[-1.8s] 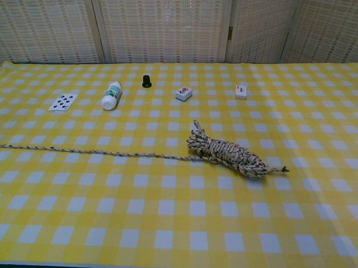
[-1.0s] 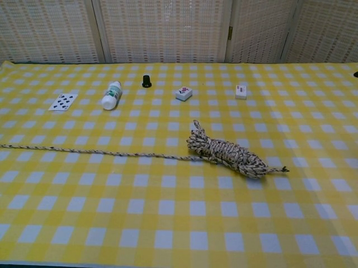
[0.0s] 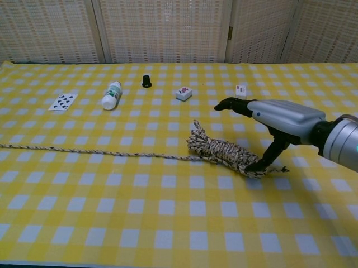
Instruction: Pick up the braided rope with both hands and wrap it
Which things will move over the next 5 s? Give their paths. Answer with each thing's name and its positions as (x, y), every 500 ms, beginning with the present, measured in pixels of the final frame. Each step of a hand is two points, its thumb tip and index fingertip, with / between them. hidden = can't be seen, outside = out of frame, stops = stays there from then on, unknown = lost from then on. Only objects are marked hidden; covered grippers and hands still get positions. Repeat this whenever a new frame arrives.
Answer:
braided rope bundle: (215, 153) (214, 150) (214, 149) (214, 149) (214, 148) (222, 137) (229, 127) (234, 121) (236, 119) (237, 123) (238, 125)
left robot hand: outside outside outside outside outside outside (23, 136)/(35, 119) (29, 138)/(39, 123) (31, 146)/(36, 135) (30, 147)/(33, 141) (30, 148)/(31, 145)
right robot hand: (245, 170)/(215, 109) (252, 157)/(225, 102) (246, 160)/(217, 108) (237, 156)/(218, 128) (232, 152)/(221, 135) (237, 139)/(229, 126) (244, 130)/(236, 115) (249, 124)/(242, 109) (251, 122)/(243, 108) (252, 125)/(243, 111) (253, 128)/(244, 114)

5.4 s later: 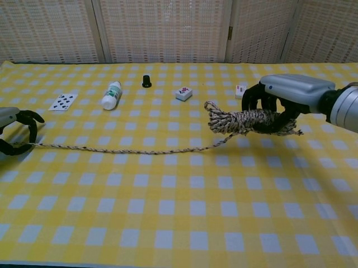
braided rope bundle: (239, 124) (223, 123) (191, 129) (167, 123) (188, 67) (207, 43) (212, 39) (193, 63) (159, 108) (143, 141) (145, 121)
left robot hand: (31, 146)/(32, 143) (51, 113)/(51, 110) (98, 88)/(99, 84) (132, 74)/(134, 70) (98, 99)/(100, 94) (59, 117)/(61, 113) (58, 126)/(59, 122) (75, 116)/(76, 112) (100, 91)/(103, 88) (133, 68)/(135, 64) (142, 75)/(143, 73)
right robot hand: (253, 127)/(246, 113) (237, 127)/(227, 111) (201, 135)/(195, 117) (174, 130)/(172, 111) (193, 76)/(199, 56) (211, 49)/(220, 29) (213, 41)/(224, 18) (199, 68)/(202, 39) (173, 120)/(167, 90) (152, 152)/(150, 126) (147, 129)/(153, 109)

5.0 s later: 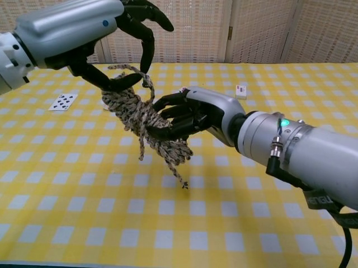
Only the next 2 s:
braided rope bundle: (145, 121) (166, 71) (188, 40) (209, 34) (228, 37)
left robot hand: (142, 75)/(143, 73) (107, 86)/(109, 82) (83, 92)/(85, 88) (62, 98)/(70, 82) (37, 103)/(55, 68)
right robot hand: (147, 129)/(153, 109) (168, 80)/(179, 66) (188, 44)/(202, 31) (208, 36)/(221, 18) (225, 41)/(238, 17)

